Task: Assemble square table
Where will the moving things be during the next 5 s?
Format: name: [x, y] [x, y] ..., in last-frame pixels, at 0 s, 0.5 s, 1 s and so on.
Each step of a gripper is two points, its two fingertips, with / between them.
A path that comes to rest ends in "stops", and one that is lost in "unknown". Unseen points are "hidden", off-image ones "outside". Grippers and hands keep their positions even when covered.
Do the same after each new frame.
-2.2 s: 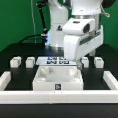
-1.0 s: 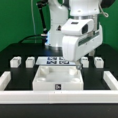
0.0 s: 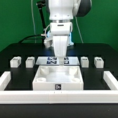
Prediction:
white square tabletop: [58, 78] [58, 78] [58, 77] [57, 77] [69, 79] [87, 83] stops
gripper: [62, 65]/[62, 60] [57, 72]/[58, 67] [58, 70]/[58, 69] [58, 70]/[58, 69] [66, 72]/[66, 71] [81, 75]/[80, 75] [81, 76]/[80, 74] [81, 79]/[79, 72] [81, 79]/[79, 72] [88, 63]/[93, 58] [98, 56]/[109, 53]

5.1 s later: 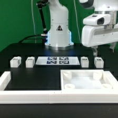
white table leg: [99, 62] [99, 62] [99, 62] [99, 62] [99, 62] [99, 62] [99, 61] [99, 60] [97, 55] [93, 48] [99, 50]
gripper: [98, 55]/[110, 53] [97, 58]/[112, 57] [96, 60]/[111, 59] [94, 61]/[109, 61] [94, 61]/[109, 61] [94, 63]/[108, 63] [98, 63]/[104, 63] [98, 63]/[104, 63] [90, 52]/[97, 52] [90, 47]/[97, 47] [102, 42]/[111, 41]

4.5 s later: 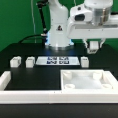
white table leg: [93, 48] [99, 50] [105, 52] [109, 56] [110, 61] [111, 66] [110, 70] [109, 73] [109, 75] stops
gripper: [90, 47]/[97, 47] [102, 42]/[111, 41] [108, 41]/[117, 40] [107, 52]/[116, 51] [107, 55]/[117, 54] [107, 62]/[116, 61] [104, 65]/[114, 64] [105, 68]/[114, 67] [104, 71]/[113, 70] [99, 71]/outside [99, 71]/outside

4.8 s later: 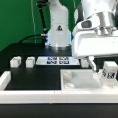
white table leg: [109, 76] [109, 76] [109, 76] [109, 76] [108, 76] [106, 76] [107, 76] [108, 75] stops
gripper: [99, 71]/outside [101, 70]/outside [100, 72]/outside [103, 71]/[117, 69] [103, 70]/[114, 70] [101, 69]/[108, 71] [106, 68]/[111, 70] [99, 66]/[117, 71] [99, 68]/outside [104, 69]/[117, 70] [104, 69]/[111, 71]

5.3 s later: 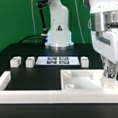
white table leg: [109, 76] [106, 76] [106, 76] [106, 76] [106, 76] [108, 77] stops
gripper: [107, 69]/[111, 72] [104, 69]/outside [98, 70]/outside [95, 71]/[115, 72] [100, 72]/[108, 73] [102, 71]/[103, 73] [101, 70]/[114, 74] [98, 71]/outside [103, 72]/[113, 73] [105, 70]/[110, 73] [108, 71]/[109, 74]

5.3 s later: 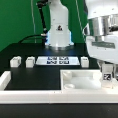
gripper: [106, 73]/[115, 76] [101, 73]/outside [94, 74]/[113, 75] [99, 74]/[107, 76] [105, 73]/[106, 77] [105, 72]/[108, 77] [100, 73]/[117, 77] [100, 74]/outside [105, 73]/[112, 76] [110, 74]/[109, 77] [108, 73]/[115, 77]

